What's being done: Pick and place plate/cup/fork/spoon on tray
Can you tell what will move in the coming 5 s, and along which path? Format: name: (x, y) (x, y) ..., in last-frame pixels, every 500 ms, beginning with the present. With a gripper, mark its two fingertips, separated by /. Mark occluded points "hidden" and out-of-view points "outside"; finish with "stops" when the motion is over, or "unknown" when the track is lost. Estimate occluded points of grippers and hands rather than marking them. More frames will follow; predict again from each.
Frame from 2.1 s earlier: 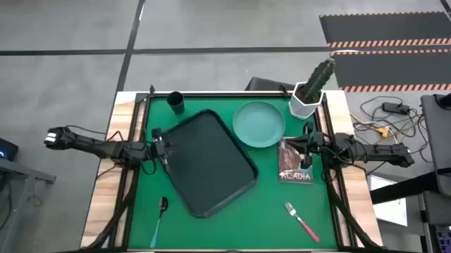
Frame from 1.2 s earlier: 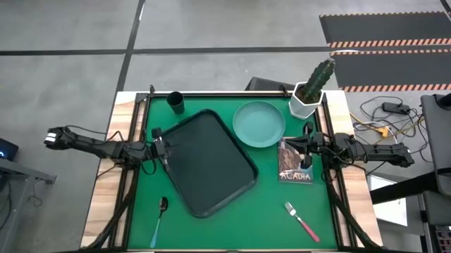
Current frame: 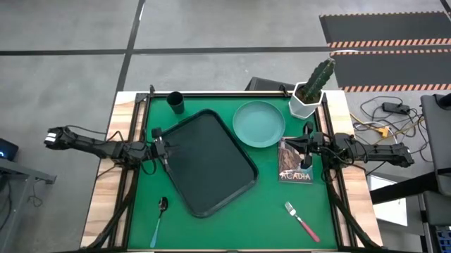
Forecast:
black cup: (176, 103) (176, 103) (176, 103) (176, 103) (176, 103) (176, 103) (176, 103) (176, 103) (176, 103) (176, 103) (195, 110)
robot's left gripper: (183, 146)/(183, 147) (184, 144)/(184, 144) (173, 128)/(173, 129) (182, 118)/(183, 118) (187, 105)/(188, 105) (180, 97)/(181, 98) (178, 98)/(180, 98) (177, 102)/(182, 105) (179, 104)/(182, 107) (182, 104)/(182, 104) (201, 108)/(201, 108)
robot's right gripper: (286, 141)/(286, 141) (287, 141)/(287, 141) (293, 134)/(293, 134) (294, 127)/(294, 127) stops

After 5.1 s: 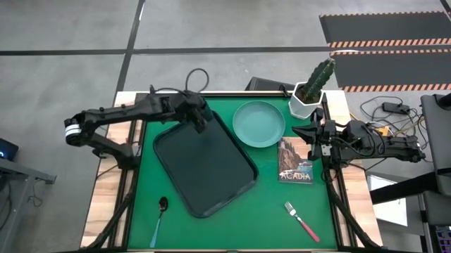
black cup: (199, 111) (203, 117) stops
robot's left gripper: (204, 111)/(204, 111) (207, 120)/(207, 120) (209, 121)/(209, 121) (208, 120)/(208, 120) (208, 120)/(210, 122) (209, 116)/(212, 120) (232, 123)/(234, 130) (254, 132)/(255, 139) (259, 141)/(260, 147) (255, 146)/(256, 152) (253, 146)/(254, 150)

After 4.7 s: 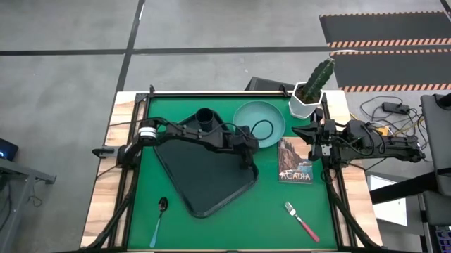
teal plate: (259, 124) (253, 124) (254, 125) (260, 130) (226, 152) (209, 160) (205, 164) stops
robot's left gripper: (254, 145)/(255, 151) (253, 147)/(254, 148) (258, 148)/(258, 148) (258, 154)/(258, 154) (225, 176)/(225, 176) (211, 184)/(211, 184) (204, 191)/(204, 192) (194, 189)/(194, 194) (174, 180)/(175, 185) (155, 181)/(155, 181) (163, 184)/(163, 184)

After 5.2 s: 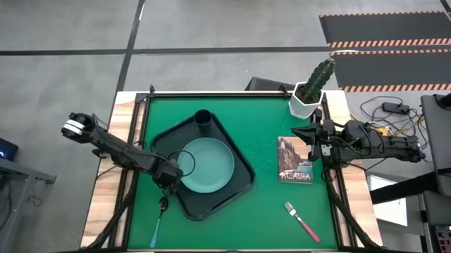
black cup: (204, 120) (214, 112) (217, 110) stops
teal plate: (206, 165) (219, 155) (224, 152) stops
black tray: (202, 165) (215, 156) (220, 153) stops
spoon with blue handle: (159, 221) (159, 221) (159, 221) (159, 221) (159, 221) (159, 221) (159, 221) (159, 221) (158, 221) (162, 211) (175, 174)
robot's left gripper: (166, 183)/(166, 183) (179, 174)/(179, 174) (191, 175)/(191, 176) (212, 166)/(212, 166) (190, 194)/(190, 194) (163, 217)/(163, 217) (160, 220)/(160, 220) (160, 218)/(162, 219) (156, 217)/(160, 218) (158, 214)/(158, 214) (181, 170)/(181, 170)
robot's right gripper: (291, 131)/(291, 131) (291, 131)/(291, 131) (291, 131)/(291, 131) (291, 131)/(291, 131) (291, 131)/(291, 131) (296, 126)/(296, 126) (298, 123)/(298, 123) (299, 123)/(299, 123) (298, 123)/(298, 123) stops

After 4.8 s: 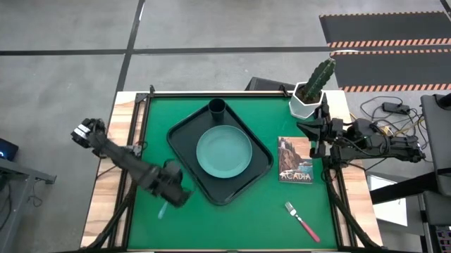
spoon with blue handle: (171, 195) (182, 143) (187, 121) (192, 126) (190, 129) stops
robot's left gripper: (173, 189)/(173, 189) (183, 141)/(183, 141) (189, 118)/(189, 118) (193, 123)/(193, 123) (191, 126)/(192, 126) (193, 126)/(194, 127) (214, 133)/(214, 135) (226, 139)/(226, 141) (226, 142)/(227, 144) (227, 142)/(227, 144) (228, 136)/(228, 138)
robot's right gripper: (297, 125)/(297, 125) (296, 126)/(296, 126) (295, 126)/(295, 126) (295, 126)/(295, 126) (295, 126)/(295, 126) (295, 126)/(295, 126) (294, 127)/(294, 127) (285, 157)/(285, 157) (276, 185)/(276, 185) (287, 210)/(287, 210) (298, 223)/(298, 223)

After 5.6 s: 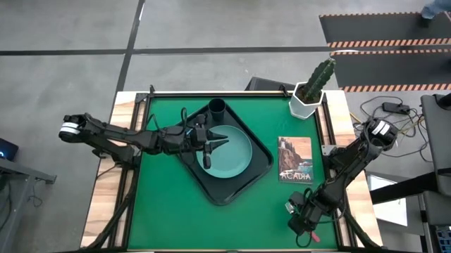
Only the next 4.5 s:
fork with pink handle: (302, 222) (300, 221) (293, 214) (283, 197) (275, 173) (259, 166) (254, 160) (254, 156) (248, 161) (240, 164)
robot's left gripper: (227, 137)/(228, 139) (227, 137)/(228, 139) (227, 137)/(228, 139) (227, 137)/(227, 139) (228, 138)/(229, 140) (234, 151)/(234, 152) (236, 164)/(236, 166) (243, 162)/(243, 164) (244, 155)/(245, 161) (243, 151)/(246, 161)
robot's right gripper: (300, 227)/(304, 222) (301, 230)/(304, 225) (299, 225)/(299, 224) (278, 195)/(278, 195) (269, 162)/(270, 161) (258, 160)/(259, 159) (250, 156)/(251, 154) (262, 147)/(263, 146) (257, 150)/(258, 150) (250, 152)/(251, 151)

